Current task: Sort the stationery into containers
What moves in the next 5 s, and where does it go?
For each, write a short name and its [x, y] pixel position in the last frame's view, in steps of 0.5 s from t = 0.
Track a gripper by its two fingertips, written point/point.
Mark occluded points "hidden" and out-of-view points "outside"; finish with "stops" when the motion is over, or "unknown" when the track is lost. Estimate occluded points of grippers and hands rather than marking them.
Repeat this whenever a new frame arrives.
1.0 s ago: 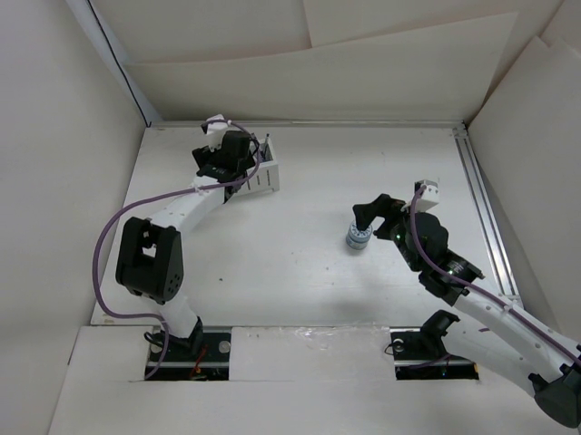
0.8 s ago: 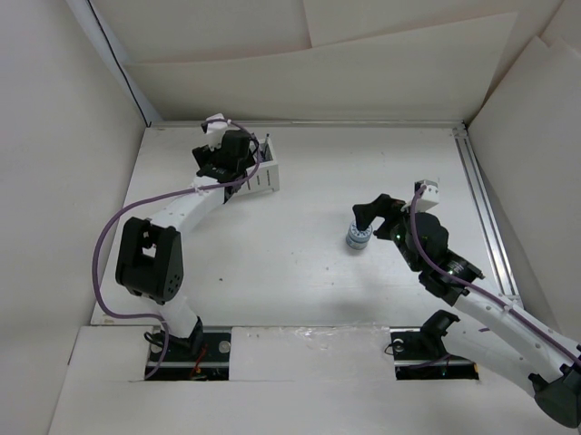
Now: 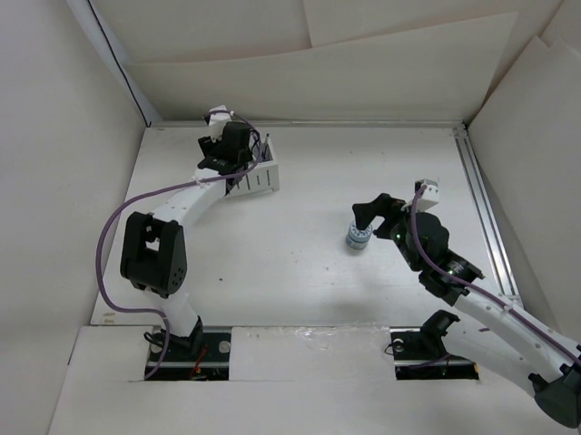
robot's left gripper: [217, 158]/[236, 151] [223, 142]/[243, 136] [214, 148]/[234, 143] [215, 147]/[235, 144] [216, 152]/[236, 150] [212, 141]/[245, 137] [277, 153]/[305, 158] [343, 227]/[370, 244] [350, 226]/[375, 241] [333, 221]/[352, 228] [234, 132]/[254, 125]
robot's right gripper: [355, 205]/[382, 209] [355, 205]/[382, 210] [355, 205]/[382, 209] [355, 205]/[381, 209] [355, 205]/[382, 209] [355, 205]/[382, 209] [384, 203]/[397, 208] [421, 198]/[444, 216] [417, 197]/[441, 214] [412, 196]/[435, 211] [377, 196]/[404, 206]

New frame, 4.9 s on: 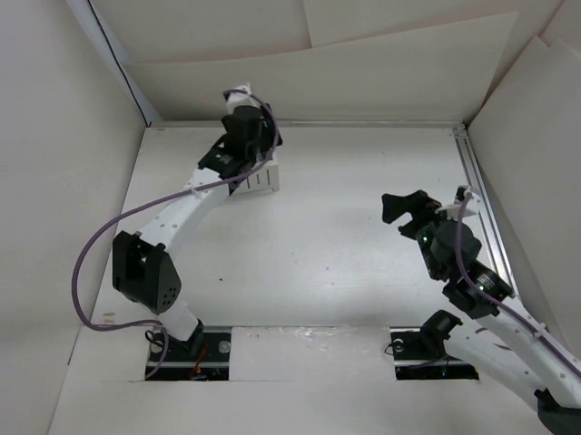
robot's left gripper: [255, 136]/[275, 131] [214, 142]/[233, 134] [217, 147]/[236, 140] [214, 151]/[234, 145] [217, 151]/[236, 145] [218, 152]/[237, 147] [219, 158]/[239, 154] [214, 158]/[246, 153] [184, 157]/[216, 139] [173, 212]/[200, 190] [174, 231]/[199, 209]
robot's right gripper: [385, 194]/[411, 206] [364, 199]/[391, 206] [359, 200]/[386, 206] [358, 202]/[385, 208] [358, 202]/[385, 208] [359, 202]/[385, 208] [358, 204]/[385, 209] [359, 203]/[385, 208] [360, 204]/[386, 209] [371, 200]/[397, 209] [380, 197]/[405, 209]

